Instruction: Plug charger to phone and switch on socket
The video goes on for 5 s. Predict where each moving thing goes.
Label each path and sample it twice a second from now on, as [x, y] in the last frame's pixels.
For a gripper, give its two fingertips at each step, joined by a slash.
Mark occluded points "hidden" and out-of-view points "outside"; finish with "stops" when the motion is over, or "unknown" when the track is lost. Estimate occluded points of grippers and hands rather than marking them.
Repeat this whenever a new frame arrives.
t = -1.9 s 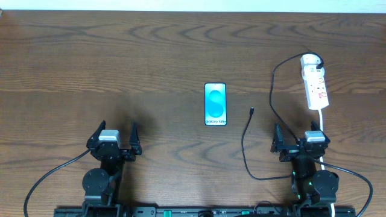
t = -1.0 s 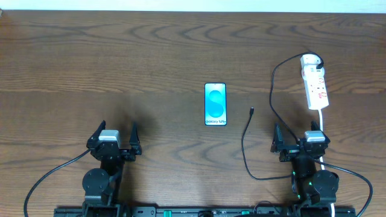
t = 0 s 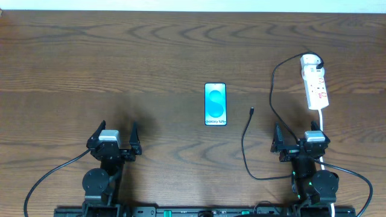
left gripper: [104, 121]/[134, 122] [99, 115]/[132, 116] [89, 111]/[127, 113] [96, 92]/[136, 95] [108, 80]/[148, 82] [127, 75]/[165, 77] [147, 71]/[183, 72] [169, 76]/[202, 77] [192, 82]/[221, 82] [199, 85]/[227, 85] [202, 88]/[230, 88]

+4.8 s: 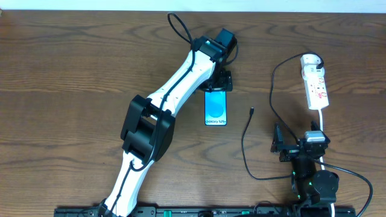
left gripper: [201, 86]/[229, 86] [203, 91]/[232, 91] [206, 95]/[234, 96] [206, 98]/[234, 98] [206, 99]/[233, 100] [205, 99]/[230, 100] [204, 99]/[228, 100] [203, 100]/[228, 100] [197, 96]/[224, 96] [188, 88]/[219, 86] [198, 98]/[228, 98]

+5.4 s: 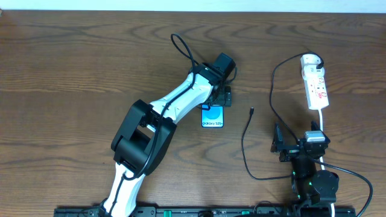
blue-screen smartphone: [212, 106] [212, 106] [212, 106] [212, 106] [212, 106] [212, 106] [212, 106] [212, 106] [212, 106] [210, 103] [207, 98]
left gripper: [197, 100]/[226, 100] [198, 100]/[227, 100] [201, 99]/[230, 99] [202, 100]/[230, 100] [201, 102]/[229, 102] [201, 102]/[228, 102] [201, 102]/[227, 102] [201, 102]/[225, 102] [201, 102]/[223, 102] [199, 99]/[222, 99] [196, 94]/[219, 94]

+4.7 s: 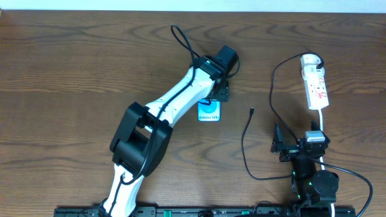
blue-screen smartphone: [209, 99] [206, 97] [202, 95] [199, 93] [200, 93] [200, 94] [195, 87] [190, 66] [193, 55] [194, 52] [194, 51]
left gripper: [198, 95]/[221, 95] [194, 93]/[217, 93] [190, 92]/[215, 92] [188, 91]/[214, 91] [189, 91]/[213, 91] [189, 91]/[211, 91] [184, 86]/[206, 83] [185, 73]/[198, 58] [189, 65]/[198, 44] [190, 62]/[198, 40] [191, 62]/[198, 39]
right gripper: [277, 123]/[313, 121] [277, 123]/[313, 121] [277, 123]/[313, 121] [277, 123]/[313, 121] [277, 123]/[313, 121] [277, 123]/[313, 121] [277, 123]/[313, 121] [277, 123]/[313, 121] [275, 122]/[312, 120] [281, 120]/[327, 113] [264, 76]/[306, 54]

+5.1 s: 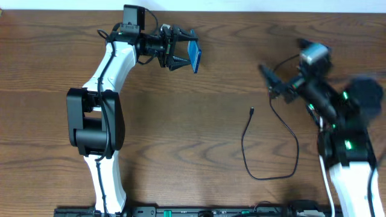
right gripper: [260, 66]/[300, 40] [217, 57]/[236, 44] [197, 50]/[210, 39] [194, 55]/[212, 45] [186, 59]/[206, 45] [189, 58]/[205, 44] [191, 57]/[205, 42] [190, 57]/[204, 41] [190, 56]/[204, 40] stops

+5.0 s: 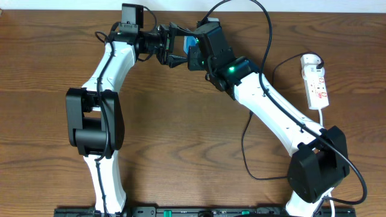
blue-screen smartphone: [196, 46] [192, 44] [204, 35] [204, 30] [199, 28] [198, 25] [197, 23] [196, 23] [196, 24] [194, 24] [192, 24]
left gripper: [189, 59]/[196, 34] [188, 60]/[195, 29] [189, 50]/[192, 19] [191, 43]/[191, 11] [193, 39]/[191, 7] [195, 38]/[193, 10] [193, 34]/[193, 14] [192, 32]/[194, 17] [191, 29]/[194, 20] stops
right gripper: [191, 54]/[203, 39] [190, 52]/[200, 36] [207, 43]/[213, 28] [210, 38]/[214, 25] [205, 37]/[208, 24] [203, 35]/[206, 22] [202, 33]/[205, 21] [201, 33]/[204, 20] [201, 32]/[204, 20] [200, 32]/[199, 17] [226, 34]/[215, 4]

